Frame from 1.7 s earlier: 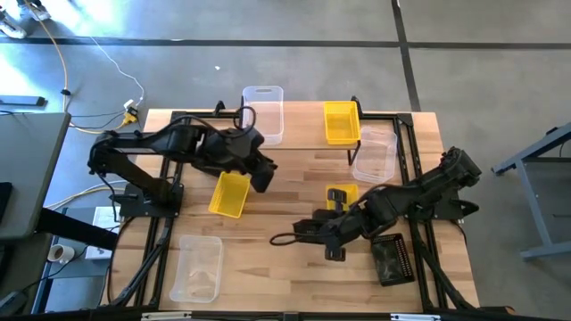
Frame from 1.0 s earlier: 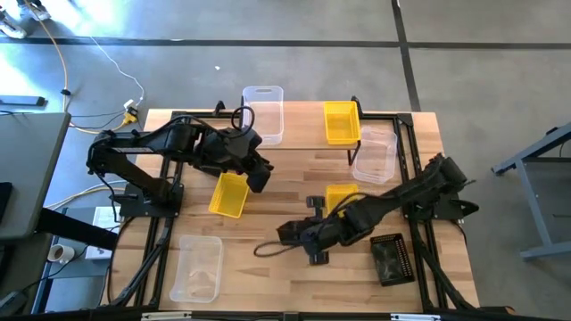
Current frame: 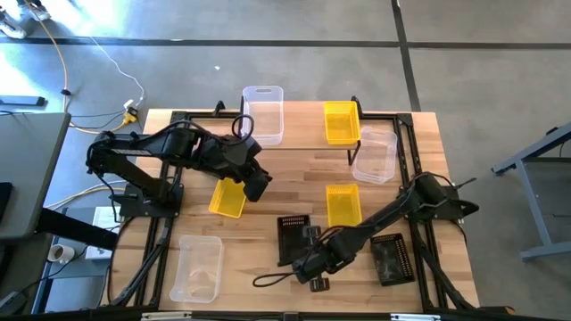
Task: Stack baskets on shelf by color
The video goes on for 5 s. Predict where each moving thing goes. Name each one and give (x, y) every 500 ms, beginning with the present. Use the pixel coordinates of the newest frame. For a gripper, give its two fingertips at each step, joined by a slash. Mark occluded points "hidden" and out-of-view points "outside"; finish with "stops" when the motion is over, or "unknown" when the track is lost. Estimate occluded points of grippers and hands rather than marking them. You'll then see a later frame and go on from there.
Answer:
black perforated basket: (295, 239) (295, 238) (296, 238) (296, 240) (297, 235) (298, 218) (302, 178) (310, 121) (313, 105) (309, 111) (305, 117)
robot's left gripper: (268, 175)/(272, 179) (268, 174)/(272, 179) (268, 175)/(272, 179) (268, 174)/(272, 179) (268, 174)/(272, 179) (267, 168)/(270, 172) (253, 149)/(257, 154) (251, 149)/(256, 153) (237, 151)/(242, 155) (231, 151)/(236, 155) (231, 150)/(236, 155)
robot's right gripper: (305, 260)/(305, 260) (305, 261)/(305, 261) (305, 261)/(304, 259) (302, 266)/(302, 258) (306, 262)/(306, 261) (309, 250)/(309, 250) (308, 203)/(308, 203) (316, 141)/(316, 141) (316, 135)/(316, 135) (312, 144)/(312, 144) (311, 142)/(311, 142)

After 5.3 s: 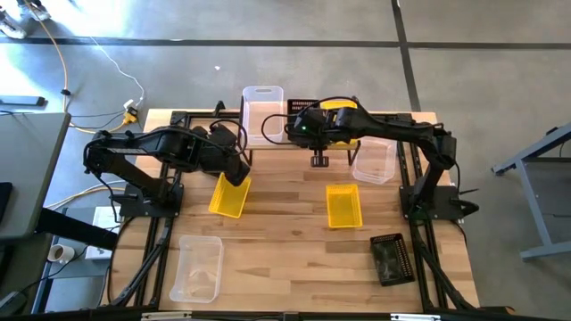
robot's left gripper: (231, 151)/(236, 155) (231, 153)/(236, 157) (232, 163)/(236, 168) (219, 215)/(220, 222) (192, 251)/(193, 263) (186, 289)/(184, 304) (189, 301)/(186, 315) (197, 299)/(195, 312) (201, 296)/(199, 308) (197, 302)/(197, 303) (201, 301)/(201, 301)
robot's right gripper: (310, 142)/(310, 142) (308, 142)/(308, 137) (315, 142)/(316, 137) (309, 145)/(309, 140) (304, 138)/(305, 133) (301, 150)/(303, 145) (300, 165)/(302, 159) (301, 178)/(302, 172) (302, 187)/(303, 181) (304, 194)/(305, 188) (308, 198)/(309, 192)

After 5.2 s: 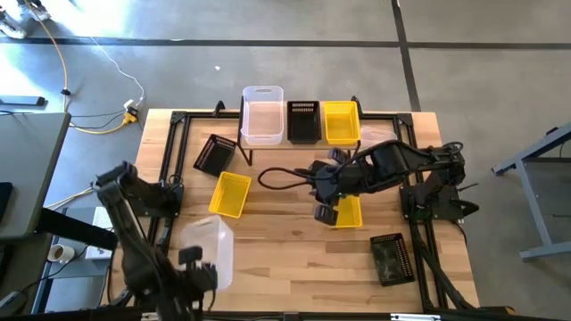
clear plastic basket: (205, 254) (222, 192) (230, 125) (233, 86) (240, 60) (251, 72) (257, 93) (259, 101) (259, 105) (259, 108) (259, 110)
robot's left gripper: (208, 289)/(208, 289) (226, 226)/(226, 226) (237, 159)/(237, 159) (242, 119)/(242, 119) (247, 94)/(247, 94) (255, 105)/(255, 105) (257, 122)/(257, 122) (257, 129)/(257, 129) (258, 131)/(258, 131) stops
robot's right gripper: (311, 193)/(313, 187) (315, 181)/(317, 175) (315, 154)/(318, 149) (318, 136)/(322, 131) (318, 133)/(322, 129) (319, 134)/(323, 130) (320, 142)/(324, 138) stops

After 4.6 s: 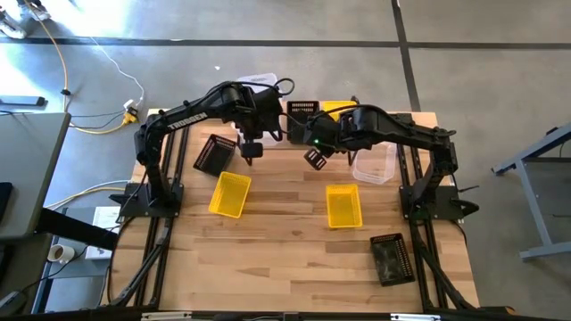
robot's left gripper: (258, 134)/(258, 134) (258, 134)/(258, 134) (258, 130)/(258, 137) (260, 120)/(260, 128) (256, 137)/(256, 146) (250, 171)/(247, 180) (241, 193)/(238, 203) (237, 207)/(234, 218) (240, 217)/(239, 227) (250, 217)/(249, 226) (257, 204)/(257, 213)
robot's right gripper: (321, 143)/(325, 139) (321, 144)/(325, 140) (321, 144)/(325, 140) (320, 149)/(324, 144) (319, 175)/(321, 170) (321, 203)/(324, 198) (332, 242)/(333, 237) (331, 241)/(332, 235) (349, 222)/(350, 216) (356, 225)/(357, 220) (349, 230)/(350, 222)

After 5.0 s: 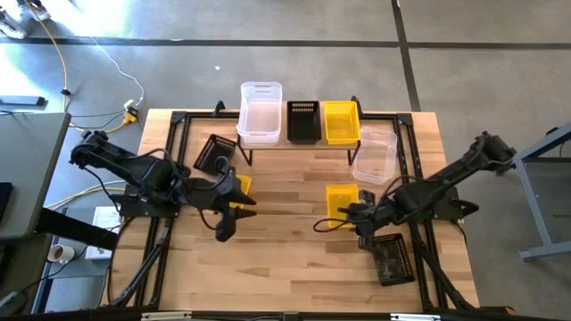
yellow perforated basket: (344, 206) (344, 206) (344, 209) (333, 216) (327, 198) (337, 161) (350, 114) (343, 114) stops
robot's left gripper: (257, 204)/(257, 213) (259, 197)/(260, 206) (261, 182)/(263, 191) (262, 157)/(265, 165) (261, 144)/(263, 152) (261, 143)/(263, 152) (257, 133)/(261, 141) (254, 125)/(258, 132) stops
robot's right gripper: (349, 230)/(350, 222) (349, 231)/(349, 224) (347, 233)/(347, 232) (334, 235)/(334, 235) (331, 218)/(331, 218) (342, 184)/(342, 184) (351, 141)/(351, 141) (346, 137)/(346, 137) stops

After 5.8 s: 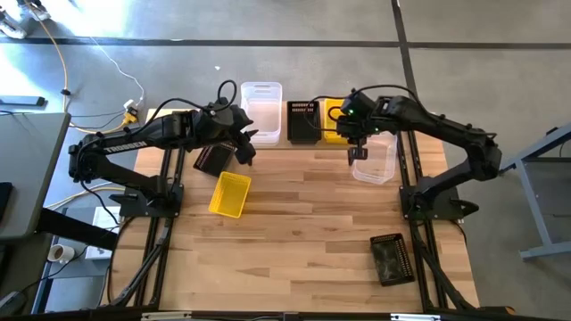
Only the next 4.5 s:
robot's left gripper: (253, 122)/(257, 130) (242, 128)/(246, 136) (213, 143)/(217, 150) (203, 151)/(208, 156) (203, 168)/(204, 175) (204, 172)/(204, 179) stops

